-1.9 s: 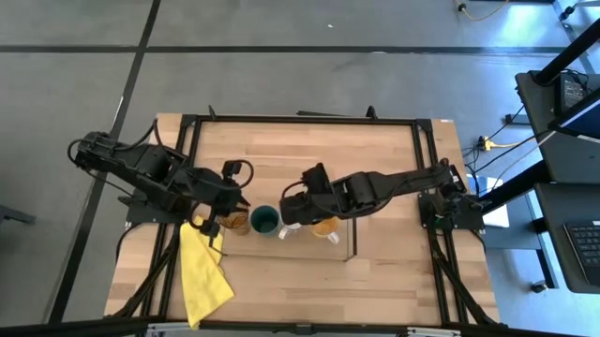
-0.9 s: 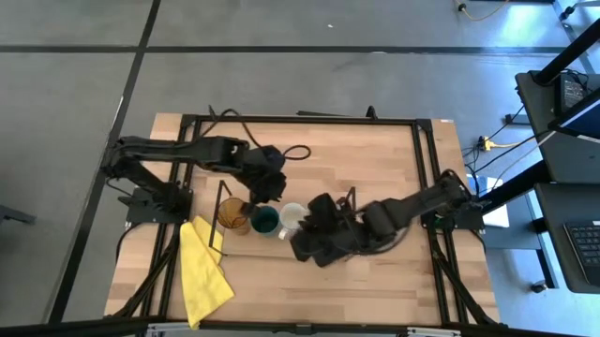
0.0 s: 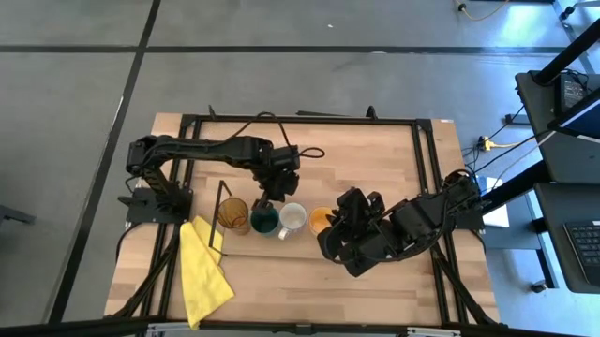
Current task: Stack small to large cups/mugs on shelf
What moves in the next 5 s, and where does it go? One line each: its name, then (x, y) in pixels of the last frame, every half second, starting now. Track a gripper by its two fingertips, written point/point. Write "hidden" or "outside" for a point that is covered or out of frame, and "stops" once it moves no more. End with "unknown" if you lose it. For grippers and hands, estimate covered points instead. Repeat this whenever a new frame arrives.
robot's left gripper: (284, 202)/(284, 202) (284, 208)/(284, 209) (287, 193)/(287, 194) (282, 222)/(282, 222) (278, 249)/(278, 249) (273, 249)/(273, 249) (279, 239)/(279, 239) (275, 235)/(275, 235) (277, 242)/(277, 242) (275, 254)/(275, 254) (276, 252)/(276, 252)
robot's right gripper: (327, 217)/(332, 213) (328, 219)/(333, 215) (328, 214)/(333, 209) (344, 204)/(345, 204) (355, 235)/(355, 235) (355, 235)/(355, 234) (360, 245)/(360, 245) (360, 245)/(360, 245) (356, 241)/(356, 241) (307, 196)/(307, 196) (306, 185)/(306, 185)

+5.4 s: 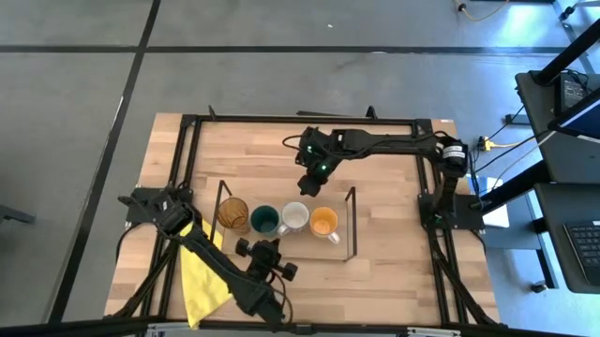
robot's right gripper: (302, 194)/(302, 194) (301, 196)/(301, 196) (300, 203)/(300, 203) (297, 204)/(297, 204) (300, 205)/(300, 205) (300, 203)/(300, 203) (301, 203)/(301, 203) (301, 203)/(301, 203) (301, 202)/(301, 202) (301, 207)/(301, 207) (300, 208)/(300, 208)

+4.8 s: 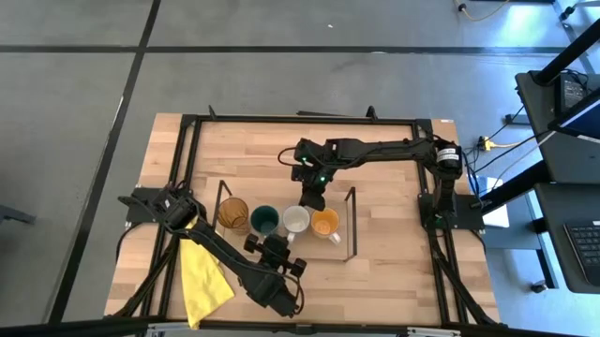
robot's left gripper: (285, 238)/(285, 238) (283, 243)/(283, 243) (282, 245)/(282, 245) (290, 248)/(290, 248) (312, 252)/(312, 252) (318, 241)/(318, 241) (322, 236)/(322, 236) (324, 234)/(324, 234) (324, 237)/(324, 237) (325, 239)/(325, 239) (338, 257)/(338, 257)
robot's right gripper: (300, 207)/(300, 207) (299, 210)/(299, 210) (296, 207)/(296, 207) (302, 195)/(303, 195) (319, 203)/(319, 203) (322, 210)/(322, 209) (324, 209)/(324, 209) (333, 211)/(333, 211) (337, 216)/(337, 216) (337, 210)/(337, 210) (327, 195)/(327, 195)

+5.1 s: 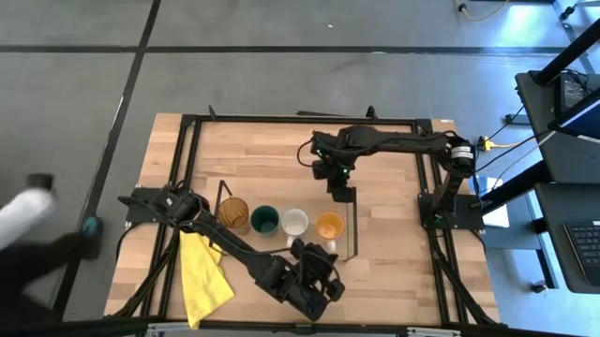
robot's left gripper: (338, 256)/(338, 256) (344, 254)/(344, 254) (340, 252)/(340, 252) (338, 249)/(338, 249) (334, 253)/(334, 253) (333, 252)/(333, 252) (333, 245)/(333, 245) (303, 254)/(303, 254) (285, 262)/(285, 262) stops
robot's right gripper: (328, 193)/(328, 193) (328, 192)/(328, 192) (327, 192)/(327, 191) (327, 192)/(327, 191) (329, 196)/(329, 196) (333, 200)/(333, 200) (335, 203)/(335, 203) (336, 207)/(336, 207) stops

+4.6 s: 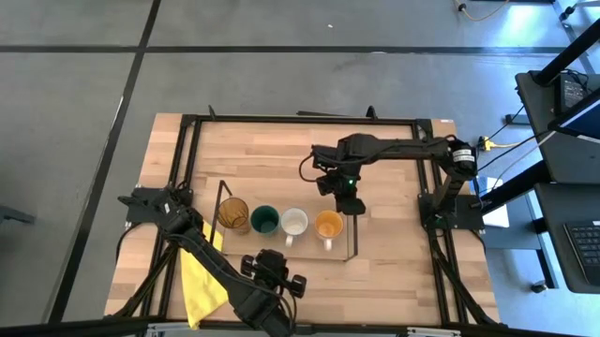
robot's left gripper: (286, 260)/(286, 260) (285, 261)/(285, 261) (281, 262)/(281, 262) (275, 259)/(275, 259) (277, 257)/(277, 257) (279, 257)/(279, 257) (278, 259)/(278, 259) (278, 258)/(278, 258) (278, 258)/(278, 258) (287, 255)/(287, 255) (295, 204)/(295, 204)
robot's right gripper: (339, 213)/(338, 212) (337, 207)/(337, 206) (332, 204)/(332, 204) (331, 224)/(331, 224) (335, 248)/(335, 247) (329, 254)/(329, 254) (329, 251)/(329, 251) (328, 242)/(328, 242) (328, 242)/(328, 242) (316, 243)/(316, 242) (320, 213)/(320, 211)

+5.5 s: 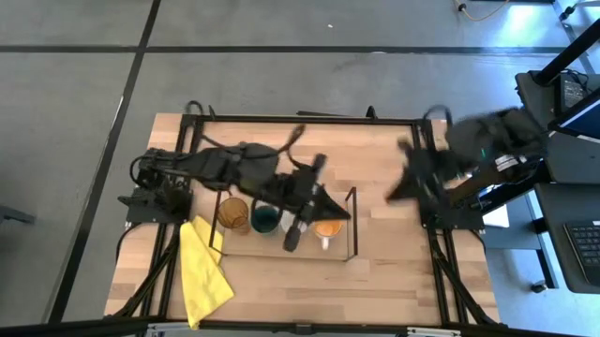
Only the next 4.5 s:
robot's left gripper: (347, 215)/(347, 215) (351, 182)/(351, 182) (320, 157)/(320, 157) (289, 166)/(289, 166) (249, 176)/(249, 177) (238, 133)/(238, 133) (221, 135)/(221, 135) (225, 132)/(225, 132) (222, 139)/(222, 139) (222, 143)/(222, 143)
robot's right gripper: (381, 200)/(380, 197) (394, 226)/(391, 224) (454, 183)/(451, 180) (450, 215)/(447, 213) (480, 216)/(477, 214) (469, 203)/(467, 201) (444, 202)/(442, 200) (405, 200)/(404, 197) (376, 189)/(376, 187) (375, 188)/(376, 186)

